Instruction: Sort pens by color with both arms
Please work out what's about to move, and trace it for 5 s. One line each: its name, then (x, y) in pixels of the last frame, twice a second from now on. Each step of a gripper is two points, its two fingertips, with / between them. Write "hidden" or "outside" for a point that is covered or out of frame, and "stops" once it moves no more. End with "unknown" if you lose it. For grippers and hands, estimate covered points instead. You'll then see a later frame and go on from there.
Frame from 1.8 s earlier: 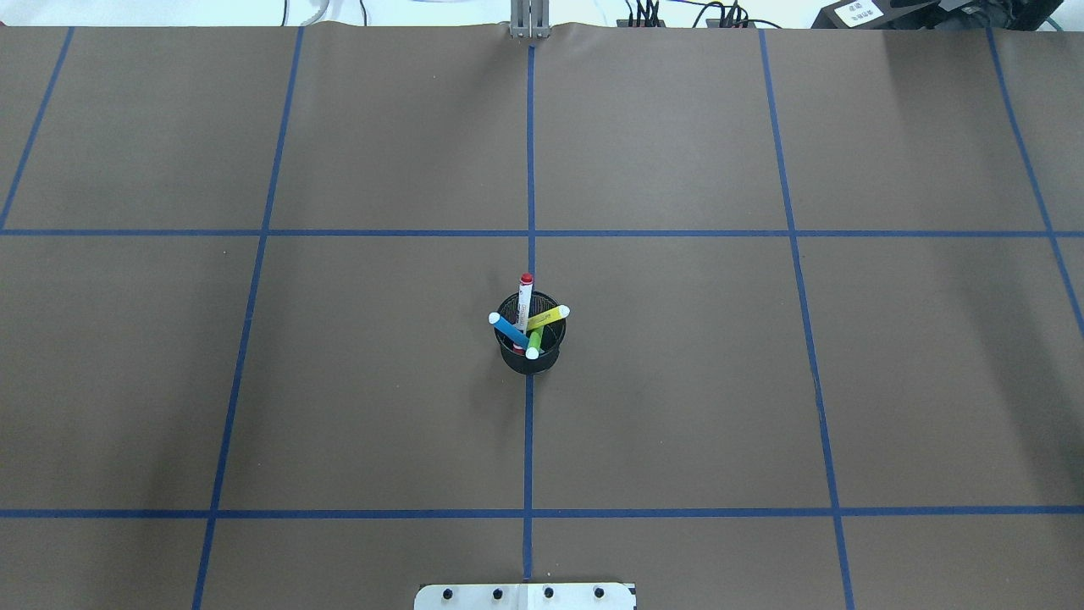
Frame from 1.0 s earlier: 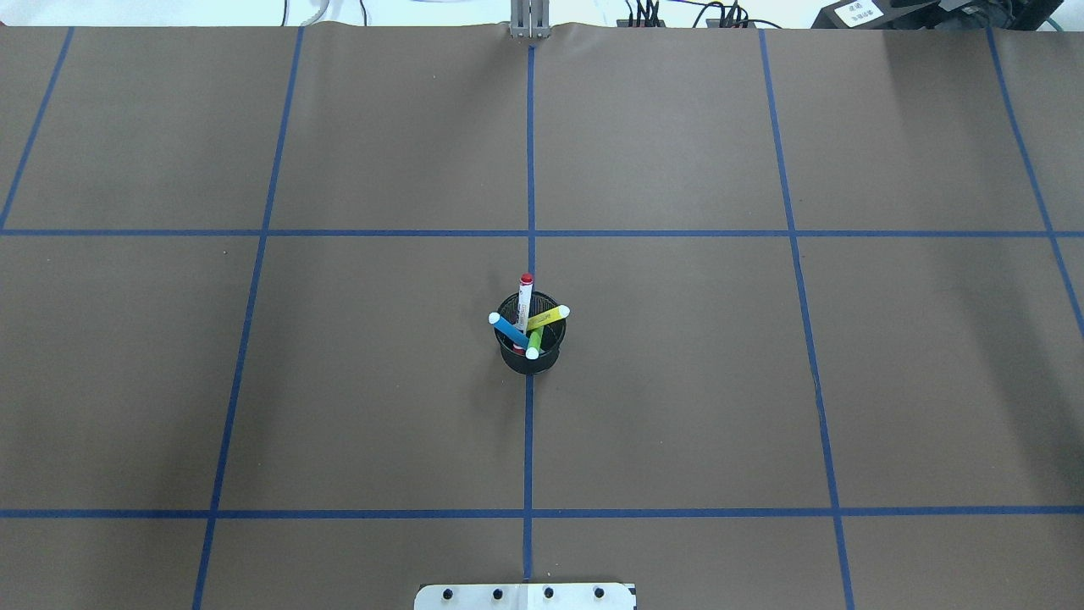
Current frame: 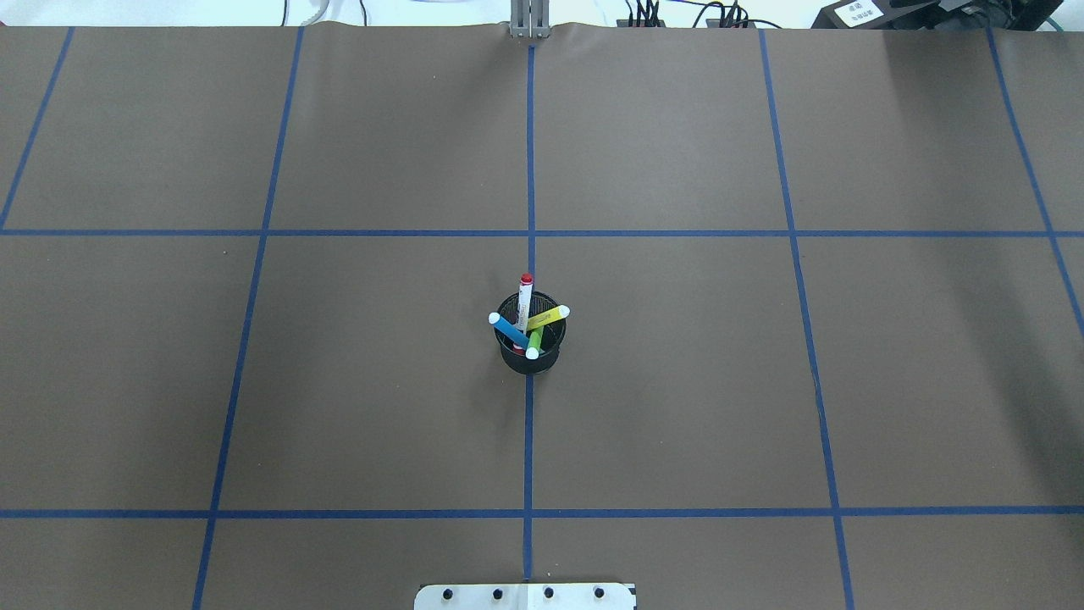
robot's left gripper: outside outside outside/(3, 129) (115, 115)/(167, 149) (287, 164)/(346, 198) (411, 184)/(473, 213) (454, 243)/(513, 266) (487, 289)/(528, 303) (484, 298)/(524, 312) (480, 307)/(516, 320) (485, 318)/(517, 330)

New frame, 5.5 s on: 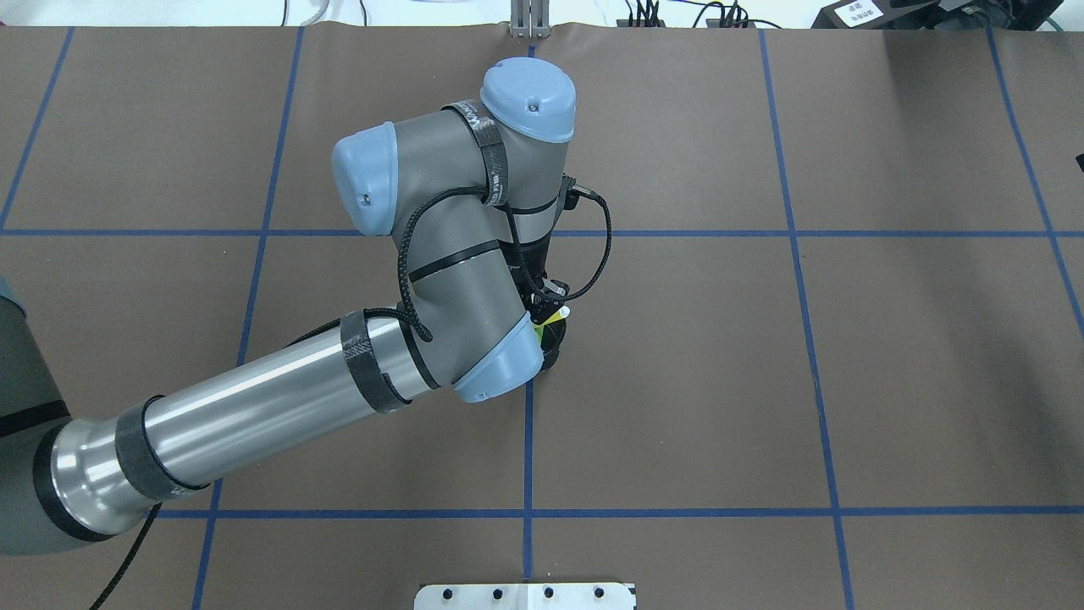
robot's left gripper: (488, 320)/(517, 330) (491, 321)/(513, 330) (499, 322)/(513, 327) (501, 317)/(514, 323) (492, 301)/(507, 307) (480, 276)/(496, 282) (501, 213)/(518, 215) (549, 145)/(564, 143) (588, 140)/(601, 137) (601, 153)/(613, 150) (590, 158)/(601, 155)
robot's right gripper: (1082, 163)/outside (1076, 157)/outside (1074, 154)/outside (1074, 153)/outside (1073, 151)/outside (1073, 151)/outside (1070, 150)/outside stops

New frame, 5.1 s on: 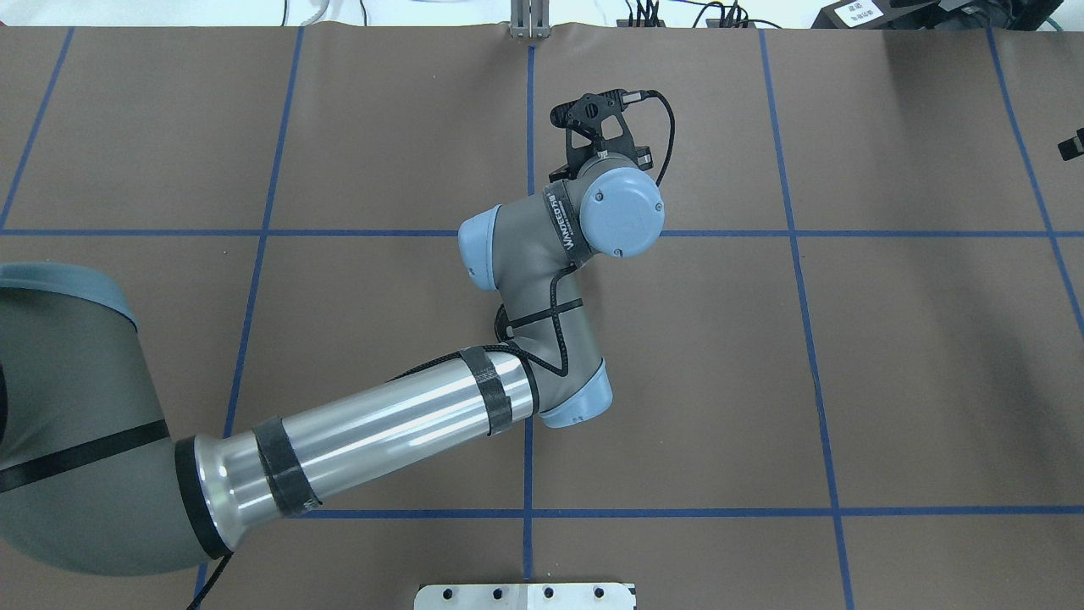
robot's left gripper: (591, 159)/(602, 156) (601, 165)/(612, 162) (616, 177)/(628, 174) (610, 185)/(643, 177) (619, 174)/(683, 164) (591, 158)/(662, 152) (454, 141)/(531, 150) (281, 122)/(356, 149) (142, 110)/(210, 146) (9, 123)/(74, 161) outside/(36, 171)
robot's right gripper: (1064, 151)/outside (1059, 154)/outside (1053, 156)/outside (1050, 155)/outside (1035, 132)/outside (987, 106)/(1050, 94) (883, 86)/(949, 90) (750, 100)/(825, 109) (593, 120)/(674, 122) (486, 162)/(565, 158) (460, 215)/(533, 206)

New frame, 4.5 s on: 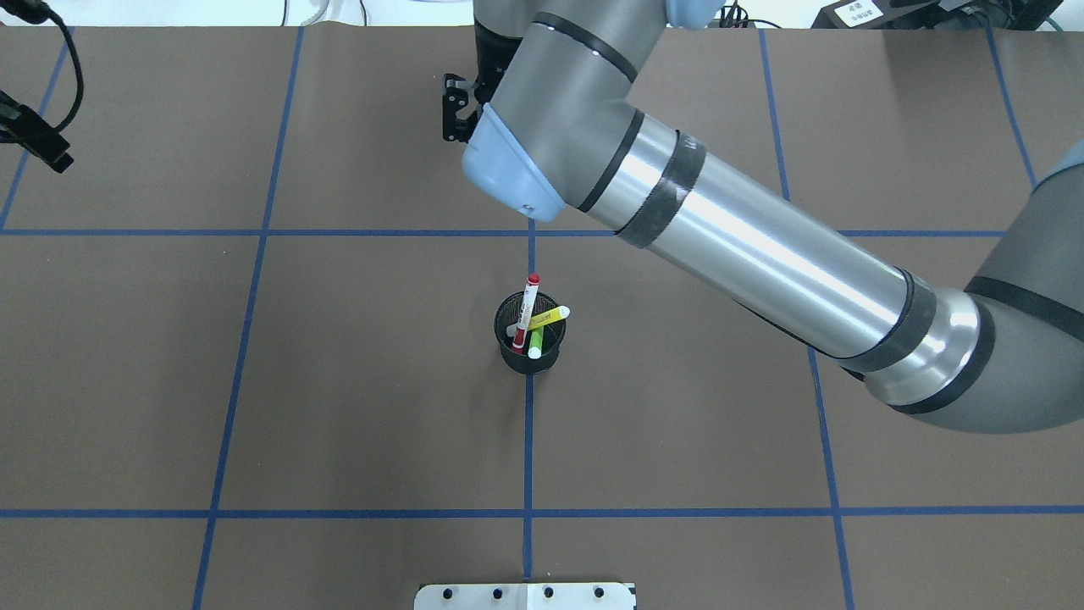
white marker with red cap: (527, 312) (527, 312) (527, 312) (527, 312) (527, 312) (524, 312) (526, 314) (521, 317) (517, 277) (544, 205) (580, 139)
robot's left gripper: (4, 124)/(68, 163) outside/(36, 171) outside/(40, 162) outside/(42, 156) outside/(45, 154) outside/(48, 150) outside/(49, 148) outside/(51, 144) outside/(53, 143) outside/(59, 141) (2, 89)/(68, 131)
robot's right gripper: (482, 164)/(562, 160) (461, 219)/(533, 210) (489, 259)/(548, 249) (516, 275)/(551, 268) (514, 287)/(546, 281) (514, 290)/(538, 286) (522, 292)/(535, 290) (515, 291)/(528, 289) (509, 255)/(524, 254) (536, 169)/(552, 169) (576, 107)/(592, 107)

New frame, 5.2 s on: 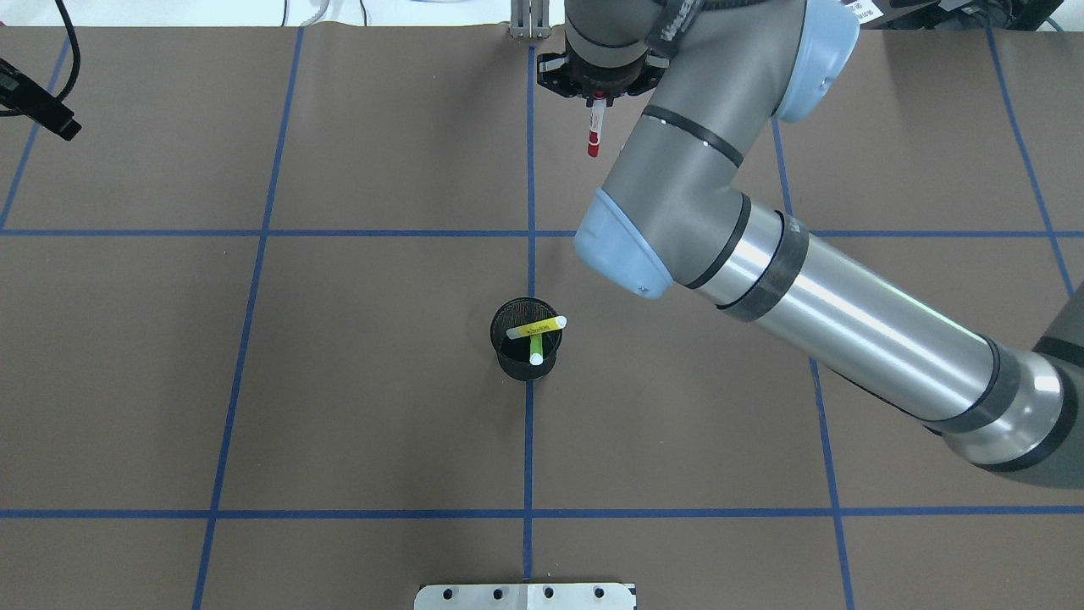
white marker with red cap: (596, 120) hidden (572, 158) (564, 174) (557, 185) stops
robot's left gripper: (6, 88)/(71, 131) (18, 89)/(80, 130) (33, 88)/(92, 126) (36, 84)/(96, 122) (37, 82)/(96, 120) (38, 82)/(97, 120) (38, 81)/(98, 119) (47, 78)/(114, 105) (119, 87)/(185, 106) (193, 107)/(258, 123) (279, 157)/(352, 168)
robot's right gripper: (590, 101)/(604, 100) (575, 111)/(588, 112) (577, 111)/(589, 112) (559, 141)/(571, 142) (551, 146)/(563, 147) (554, 145)/(578, 147) (532, 140)/(593, 144) (541, 103)/(604, 103) (586, 57)/(654, 53) (682, 47)/(753, 33) (796, 86)/(862, 62)

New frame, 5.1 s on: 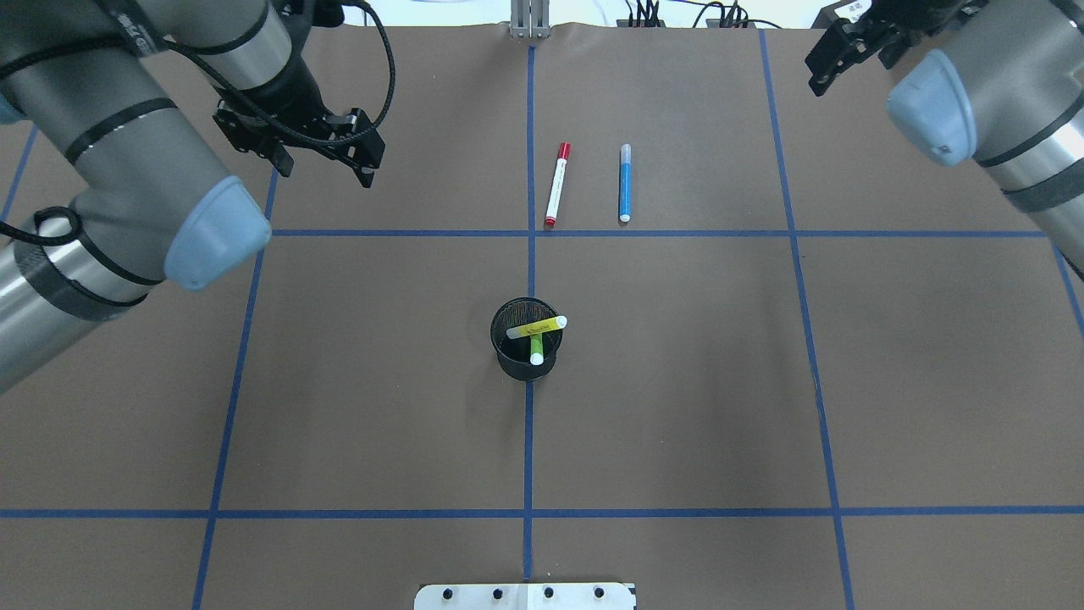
robot's left gripper: (294, 170)/(367, 180) (376, 249)/(451, 256) (446, 294)/(523, 297) (498, 307)/(572, 303) (506, 317)/(577, 314) (513, 331)/(578, 331) (526, 341)/(561, 342) (524, 346)/(558, 348) (525, 352)/(557, 354) (529, 358)/(545, 359) (534, 358)/(547, 358)
robot's right gripper: (814, 91)/(879, 66) (895, 119)/(955, 88) (913, 128)/(972, 96) stops

